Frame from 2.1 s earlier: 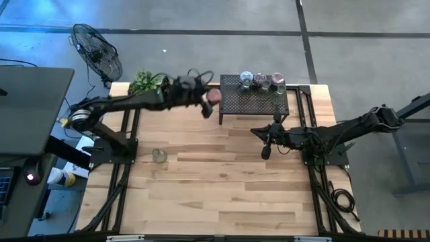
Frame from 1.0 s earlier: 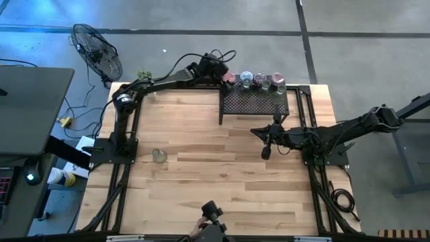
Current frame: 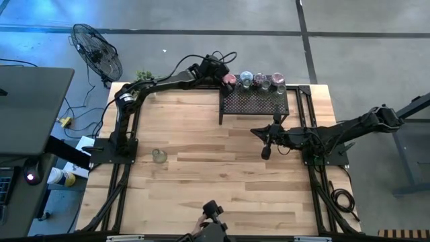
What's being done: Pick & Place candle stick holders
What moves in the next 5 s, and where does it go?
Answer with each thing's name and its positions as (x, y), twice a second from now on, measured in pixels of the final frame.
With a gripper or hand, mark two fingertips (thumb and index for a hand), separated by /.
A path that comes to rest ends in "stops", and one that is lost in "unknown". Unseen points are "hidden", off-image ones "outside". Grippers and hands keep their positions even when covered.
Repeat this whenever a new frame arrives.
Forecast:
clear glass candle holder: (159, 156) (159, 156) (159, 156) (159, 156) (159, 156) (159, 156) hidden hidden hidden (207, 108) (215, 103)
robot's left gripper: (227, 74)/(234, 84) (228, 72)/(236, 83) (215, 70)/(220, 80) (201, 119)/(200, 121) (167, 143)/(168, 143) (153, 146)/(158, 155) (149, 144)/(157, 157) (153, 146)/(159, 157) (158, 145)/(161, 152) (190, 104)/(192, 111) (221, 91)/(223, 98)

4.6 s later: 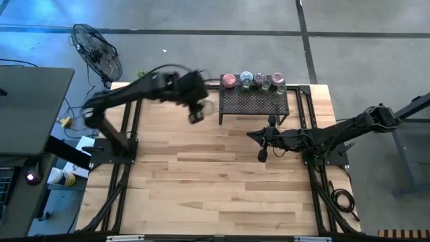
clear glass candle holder: (207, 108) (217, 102) (227, 97) (232, 94) (230, 92) (230, 91) stops
robot's left gripper: (199, 98)/(201, 105) (224, 91)/(226, 98) (226, 87)/(229, 94) (223, 85)/(226, 91) (222, 84)/(225, 91) (223, 82)/(227, 90) (227, 81)/(230, 87) (229, 81)/(231, 86) (225, 100)/(225, 101) (203, 112)/(203, 112) (177, 119)/(177, 120)
robot's right gripper: (246, 134)/(246, 134) (246, 134)/(246, 134) (246, 134)/(246, 134) (246, 134)/(246, 134) (246, 134)/(246, 134) (246, 134)/(246, 134) (246, 134)/(246, 134) (246, 134)/(246, 134) (247, 136)/(247, 136) (248, 135)/(248, 135) (262, 128)/(262, 128)

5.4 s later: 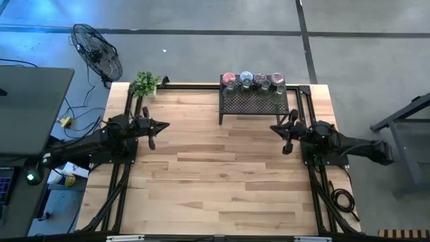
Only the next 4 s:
human hand on the left: outside outside outside outside outside (37, 194)/(27, 177) (40, 182)/(29, 166) stops
robot's right gripper: (270, 127)/(270, 127) (271, 123)/(271, 123) (273, 117)/(273, 117) stops

